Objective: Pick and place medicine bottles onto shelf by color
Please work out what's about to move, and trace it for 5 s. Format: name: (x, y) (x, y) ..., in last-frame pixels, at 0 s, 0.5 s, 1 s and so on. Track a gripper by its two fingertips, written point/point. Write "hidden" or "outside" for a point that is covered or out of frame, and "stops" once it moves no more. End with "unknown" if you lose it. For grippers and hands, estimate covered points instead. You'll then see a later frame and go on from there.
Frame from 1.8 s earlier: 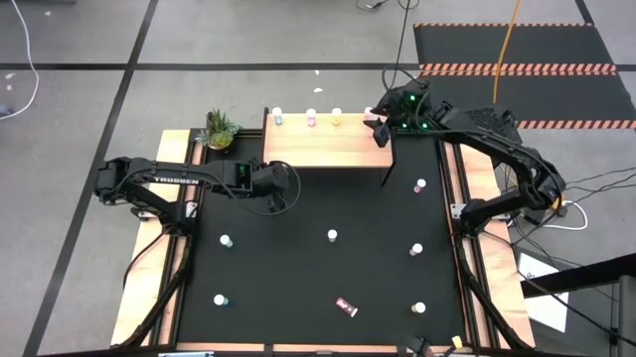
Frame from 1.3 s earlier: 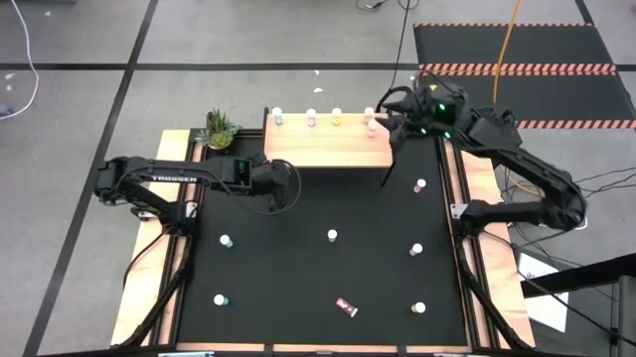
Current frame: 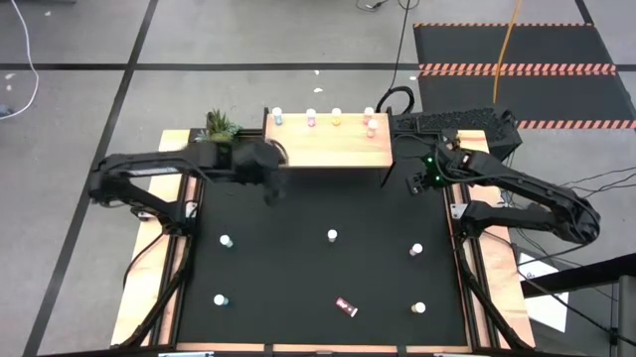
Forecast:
yellow medicine bottle with white cap: (332, 236) (332, 236) (332, 236) (332, 236) (332, 236) (332, 236) (332, 236) (330, 230) (333, 163) (338, 127) (340, 128)
left gripper: (282, 192)/(281, 174) (273, 168)/(266, 150) (264, 151)/(252, 135) (256, 161)/(245, 144) (254, 164)/(243, 146) (253, 165)/(243, 147) (253, 165)/(243, 147) (253, 165)/(243, 147) (253, 163)/(243, 146) (253, 158)/(243, 142) (253, 156)/(243, 140)
right gripper: (408, 191)/(406, 179) (399, 193)/(403, 181) (383, 204)/(392, 191) (351, 237)/(354, 221) (331, 247)/(327, 225) (329, 248)/(325, 227) (328, 242)/(327, 231) (327, 235)/(326, 225) (328, 167)/(331, 156) (329, 130)/(334, 119) (332, 129)/(337, 119)

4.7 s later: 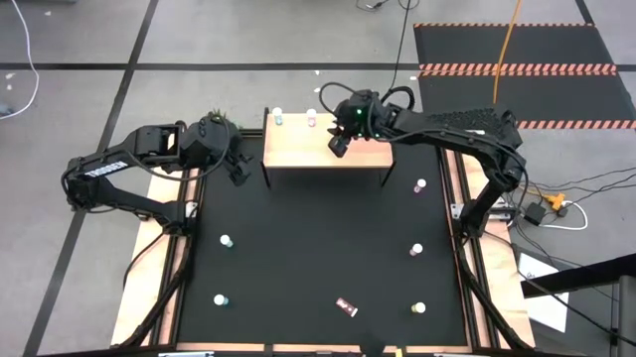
left gripper: (253, 156)/(243, 140) (253, 155)/(243, 139) (252, 153)/(242, 137) (253, 153)/(243, 137) (255, 154)/(245, 137) (306, 165)/(296, 148) (323, 199)/(315, 179) (309, 220)/(304, 197) (306, 219)/(304, 195) (306, 214)/(304, 192) (307, 208)/(303, 187)
right gripper: (327, 130)/(333, 120) (333, 130)/(338, 120) (334, 133)/(339, 122) (337, 132)/(343, 120) (346, 127)/(352, 115) (385, 165)/(388, 148) (411, 215)/(415, 193) (407, 253)/(408, 233) (410, 256)/(408, 237) stops

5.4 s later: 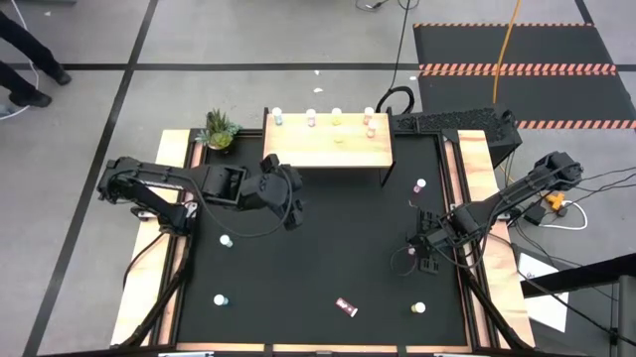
yellow medicine bottle with white cap: (339, 134) (339, 134) (339, 134) hidden (339, 134) (339, 134) (339, 134) (339, 134) (339, 134) (343, 135) (354, 138)
pink medicine bottle with white cap: (413, 249) (395, 233) (361, 202) (317, 151) (317, 135) stops
left gripper: (308, 202)/(302, 183) (309, 186)/(301, 168) (308, 160)/(293, 146) (286, 168)/(278, 156) (275, 153)/(269, 141) stops
right gripper: (410, 254)/(407, 242) (393, 238)/(390, 226) (361, 206)/(356, 195) (317, 156)/(312, 145) (318, 140)/(312, 128) (316, 139)/(310, 127) (314, 140)/(308, 128) (311, 138)/(308, 127) (308, 136)/(308, 125) (311, 141)/(308, 129) (310, 141)/(307, 127)

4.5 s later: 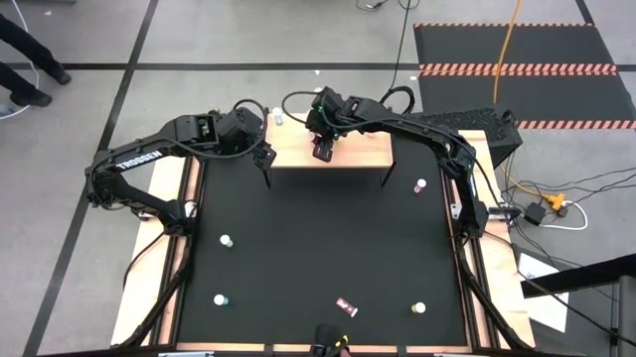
yellow medicine bottle with white cap: (343, 135) (354, 138) (355, 138) (355, 138) (355, 138) (353, 139) (344, 160) (335, 180) (330, 182) (331, 182) (331, 175)
left gripper: (272, 151)/(266, 139) (272, 151)/(266, 139) (273, 153)/(267, 141) (276, 163)/(271, 150) (276, 165)/(272, 152) (277, 165)/(274, 152) (297, 174)/(300, 154) (315, 186)/(323, 161) (313, 194)/(327, 169) (317, 187)/(325, 171) (320, 178)/(324, 166)
right gripper: (311, 141)/(308, 129) (310, 141)/(307, 127) (326, 138)/(321, 123) (344, 144)/(341, 129) (349, 145)/(348, 131) (347, 144)/(349, 133) (336, 162)/(341, 153) (327, 180)/(333, 172) (323, 183)/(329, 176) (323, 183)/(329, 176) (326, 173)/(331, 164)

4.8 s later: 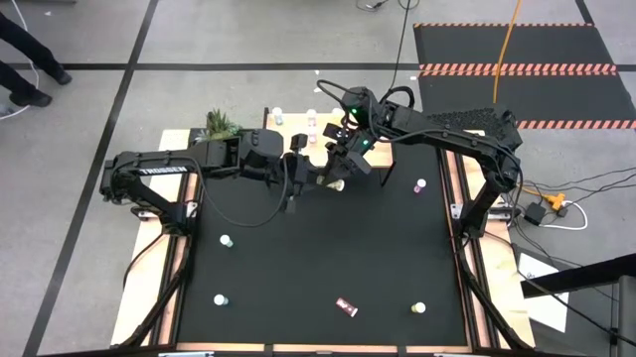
yellow medicine bottle with white cap: (331, 182) (330, 159) (332, 133) (339, 115) (346, 110) (354, 116) (354, 115) (353, 115) (352, 114) (349, 110) (343, 119)
left gripper: (318, 184)/(324, 173) (323, 164)/(324, 153) (328, 138)/(327, 128) (334, 119)/(334, 109) (340, 115)/(341, 105) (347, 122)/(349, 111) (346, 122)/(348, 111) (346, 122)/(348, 111) (347, 122)/(348, 111) (338, 129)/(340, 109) (312, 121)/(304, 98)
right gripper: (323, 183)/(329, 176) (333, 151)/(335, 139) (354, 124)/(354, 107) (364, 120)/(366, 96) (358, 120)/(361, 94) (358, 122)/(360, 100) (358, 121)/(360, 102) (359, 121)/(360, 104) (358, 120)/(359, 103) (354, 113)/(357, 98) (337, 119)/(342, 108)

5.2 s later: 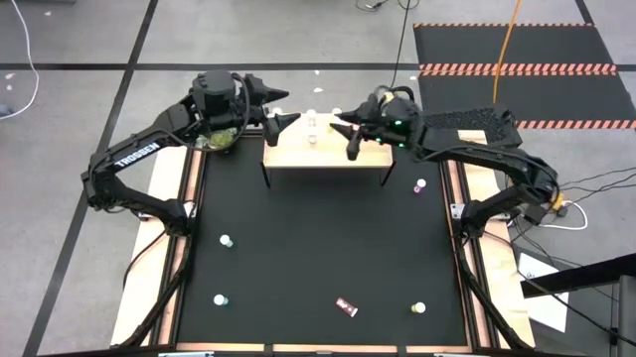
left gripper: (301, 115)/(289, 93) (298, 118)/(287, 97) (295, 121)/(286, 101) (293, 123)/(284, 105) (292, 124)/(283, 106) (292, 118)/(282, 101) (291, 112)/(280, 95) (285, 119)/(273, 103) (270, 145)/(258, 129) (255, 171)/(243, 155) (238, 210)/(227, 195)
right gripper: (329, 124)/(335, 114) (330, 126)/(335, 117) (330, 127)/(336, 119) (331, 130)/(336, 121) (337, 134)/(341, 125) (365, 146)/(369, 134) (393, 158)/(396, 144) (400, 174)/(402, 159) (375, 195)/(378, 181) (349, 217)/(353, 203) (299, 238)/(302, 222)

